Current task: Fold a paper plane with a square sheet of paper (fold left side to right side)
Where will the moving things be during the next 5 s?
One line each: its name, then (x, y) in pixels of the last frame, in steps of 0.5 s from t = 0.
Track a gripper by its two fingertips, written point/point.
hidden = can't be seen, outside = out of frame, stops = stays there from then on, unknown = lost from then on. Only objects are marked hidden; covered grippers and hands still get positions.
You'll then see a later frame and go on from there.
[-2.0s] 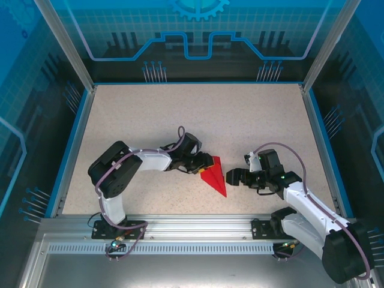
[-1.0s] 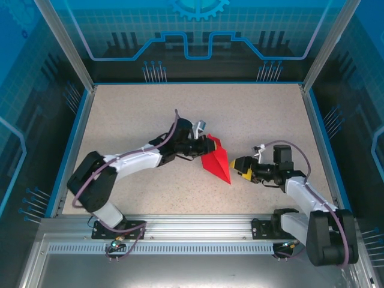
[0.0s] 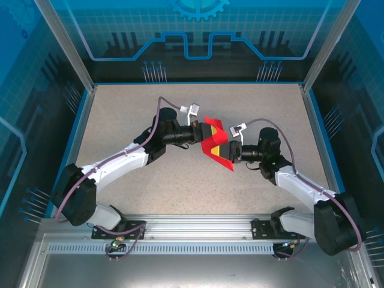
red folded paper: (216, 143) (216, 146) (219, 149) (219, 152) (213, 158) (210, 167) (207, 175) stops
robot's left gripper: (215, 132)/(216, 131) (214, 136)/(215, 135) (198, 138)/(207, 135) (168, 142)/(182, 141) (157, 145)/(173, 143) (157, 147)/(174, 145) (168, 154)/(183, 151) (183, 170)/(195, 165) (197, 166)/(206, 162) (202, 164)/(203, 164) (200, 164)/(200, 164)
robot's right gripper: (212, 151)/(213, 154) (214, 149)/(214, 150) (218, 153)/(218, 153) (219, 157)/(220, 157) (219, 159)/(219, 158) (211, 176)/(214, 169) (204, 182)/(219, 168) (220, 168)/(238, 162) (223, 168)/(238, 165) (223, 165)/(237, 163) (215, 159)/(223, 158)

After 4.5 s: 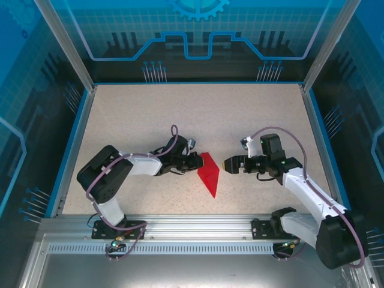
robot's left gripper: (202, 164)/(203, 164) (200, 164)/(200, 164) (201, 166)/(201, 166) (201, 167)/(201, 167) (201, 167)/(201, 167) (187, 163)/(197, 165) (198, 181)/(211, 190) (205, 183)/(218, 191) (204, 184)/(211, 189) (207, 186)/(209, 187) (207, 188)/(208, 189)
robot's right gripper: (223, 165)/(237, 163) (215, 159)/(224, 158) (211, 157)/(215, 157) (210, 162)/(213, 162) (212, 164)/(212, 164) (214, 165)/(214, 165) (215, 163)/(215, 163) (215, 164)/(215, 164) (214, 164)/(214, 164) (214, 164)/(214, 164) (218, 151)/(227, 154)

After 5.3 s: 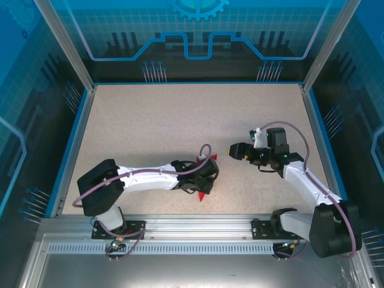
red folded paper: (205, 173) (206, 172) (208, 170) (208, 167) (207, 164) stops
robot's left gripper: (207, 184)/(208, 185) (205, 181)/(206, 181) (211, 178)/(211, 178) (211, 174)/(211, 174) (209, 172)/(209, 172) (206, 172)/(206, 172) (206, 172)/(206, 172) (204, 171)/(206, 169) (199, 168)/(203, 165) (203, 165)/(204, 164) (203, 166)/(203, 166)
robot's right gripper: (229, 151)/(241, 155) (228, 166)/(239, 169) (223, 169)/(234, 171) (221, 167)/(229, 169) (211, 162)/(219, 165) (209, 160)/(216, 163) (206, 160)/(213, 162) (206, 160)/(213, 162) (206, 160)/(213, 162) (206, 160)/(213, 162) (206, 153)/(220, 157)

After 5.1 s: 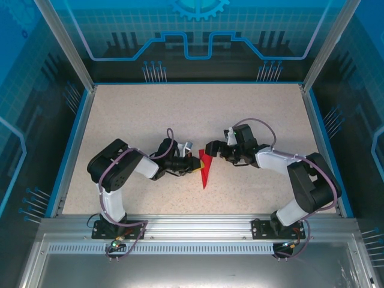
robot's right gripper: (206, 151)/(220, 156) (201, 148)/(215, 153) (198, 148)/(212, 153) (197, 149)/(212, 154) (196, 150)/(212, 154) (197, 149)/(212, 153) (203, 151)/(209, 152) (201, 155)/(206, 156) (204, 158)/(208, 159) (205, 159)/(209, 160) (206, 160)/(209, 161)

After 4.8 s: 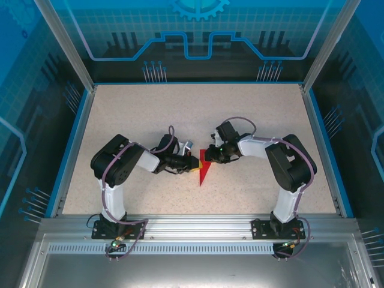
robot's left gripper: (201, 167)/(202, 167) (196, 166)/(198, 165) (205, 173)/(207, 172) (204, 178)/(206, 177) (204, 178)/(205, 178) stops
robot's right gripper: (206, 160)/(209, 161) (207, 160)/(209, 161) (207, 160)/(209, 161) (207, 160)/(209, 161) (207, 160)/(209, 161) (207, 160)/(210, 160) (209, 158)/(212, 158) (215, 149)/(218, 150) (217, 144)/(219, 145) (205, 171)/(206, 171) (205, 170)/(207, 170)

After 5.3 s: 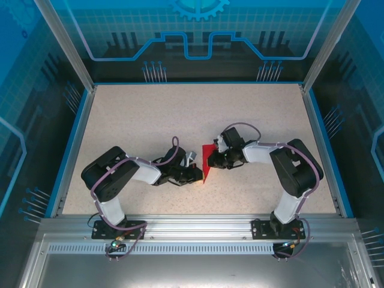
red folded paper: (208, 158) (212, 151) (211, 152) (211, 152) (211, 152) (211, 153) (210, 153) stops
robot's left gripper: (203, 179)/(203, 178) (198, 181)/(199, 180) (208, 173)/(210, 172) (210, 172)/(213, 171) (211, 170)/(214, 169) (208, 171)/(211, 170) (207, 172)/(210, 171) (206, 175)/(207, 175) (201, 183)/(202, 183) (206, 171)/(209, 171) (205, 173)/(207, 173)

